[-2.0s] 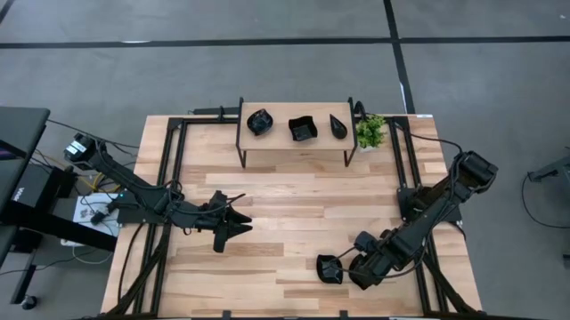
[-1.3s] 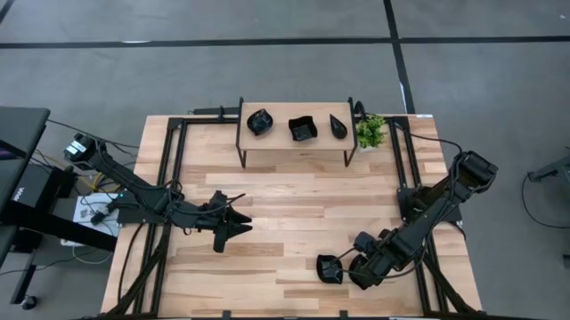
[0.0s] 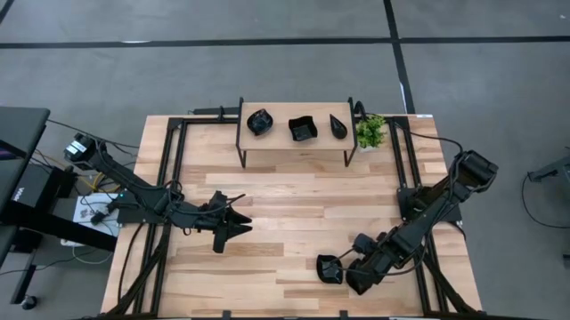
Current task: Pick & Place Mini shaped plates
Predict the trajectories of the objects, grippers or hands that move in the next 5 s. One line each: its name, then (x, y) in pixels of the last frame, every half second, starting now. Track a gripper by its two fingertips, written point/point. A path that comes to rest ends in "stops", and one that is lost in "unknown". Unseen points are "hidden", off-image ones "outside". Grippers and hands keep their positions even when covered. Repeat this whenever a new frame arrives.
black leaf-shaped mini plate: (358, 276) (355, 273) (332, 250) (299, 219) (280, 204) (273, 190) (270, 184) (265, 183) (262, 187) stops
robot's left gripper: (252, 222)/(252, 229) (252, 222)/(252, 229) (252, 225)/(252, 232) (252, 225)/(251, 233) (253, 197)/(253, 207) (254, 187)/(254, 196) (254, 173)/(256, 182) (254, 178)/(258, 184) (255, 180)/(258, 187) (255, 182)/(258, 189) (256, 185)/(259, 192)
robot's right gripper: (365, 268)/(365, 267) (368, 266)/(368, 266) (343, 243)/(343, 243) (309, 206)/(309, 206) (286, 189)/(286, 189) (281, 181)/(281, 181) (278, 177)/(278, 177) (273, 174)/(273, 174) (271, 177)/(271, 177) stops

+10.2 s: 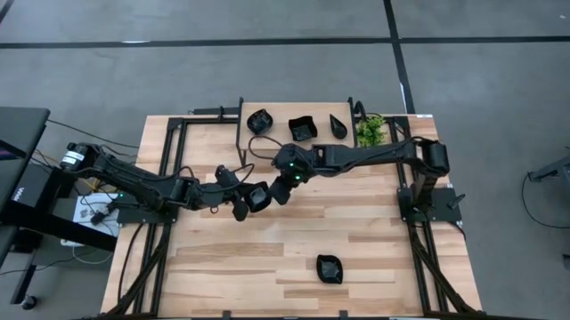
black leaf-shaped mini plate: (257, 196) (255, 188) (253, 160) (253, 125) (257, 115) (259, 119) stops
robot's left gripper: (255, 186)/(255, 187) (251, 177)/(251, 177) (247, 149)/(247, 150) (247, 112)/(247, 112) (253, 106)/(254, 106) (252, 105)/(254, 106) (253, 107)/(255, 108) (257, 132)/(258, 135) (254, 181)/(255, 184) (255, 189)/(255, 192) (255, 189)/(256, 192)
robot's right gripper: (270, 188)/(272, 186) (280, 171)/(282, 169) (298, 154)/(299, 151) (300, 158)/(301, 155) (299, 157)/(300, 154) (299, 158)/(301, 155) (300, 158)/(301, 155) (317, 176)/(319, 173) (325, 238)/(325, 235) (333, 253)/(333, 250) (329, 259)/(329, 255)

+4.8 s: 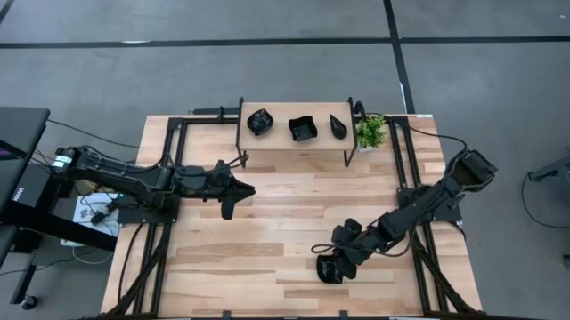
black leaf-shaped mini plate: (330, 269) (329, 270) (329, 270) (324, 268) (306, 250) (285, 220) (272, 197) (273, 193) (271, 188) stops
robot's right gripper: (332, 256)/(332, 253) (330, 261)/(331, 258) (330, 261)/(330, 258) (329, 261)/(329, 261) (315, 251)/(315, 251) (285, 203)/(285, 203) (278, 189)/(278, 189) (280, 184)/(280, 184) stops

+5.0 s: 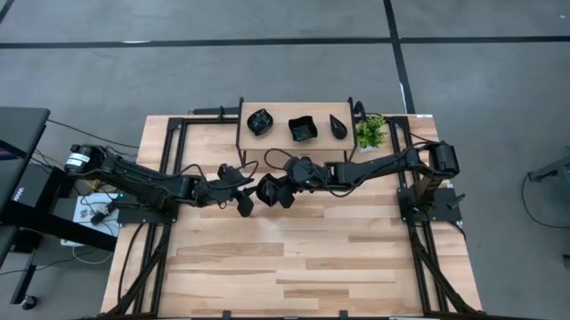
black leaf-shaped mini plate: (269, 190) (268, 189) (268, 188) (267, 188) (267, 188) (266, 188) (266, 188) (266, 192) (266, 196) (265, 200) (265, 207)

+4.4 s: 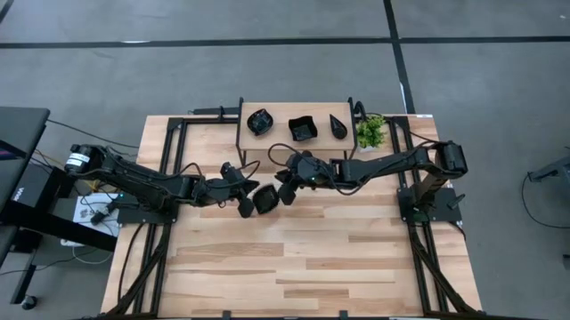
black leaf-shaped mini plate: (265, 199) (265, 206) (265, 212) stops
robot's left gripper: (259, 184)/(259, 184) (259, 184)/(260, 185) (255, 191)/(256, 193) (246, 200)/(249, 202) (247, 197)/(250, 198) (248, 199)/(251, 201) (249, 199)/(252, 201) (257, 205)/(259, 207) stops
robot's right gripper: (275, 177)/(276, 174) (278, 179)/(279, 176) (279, 180)/(281, 178) (279, 180)/(281, 178) (278, 183)/(280, 181) (280, 185)/(281, 183) (280, 187)/(281, 184) (281, 190)/(282, 187) stops

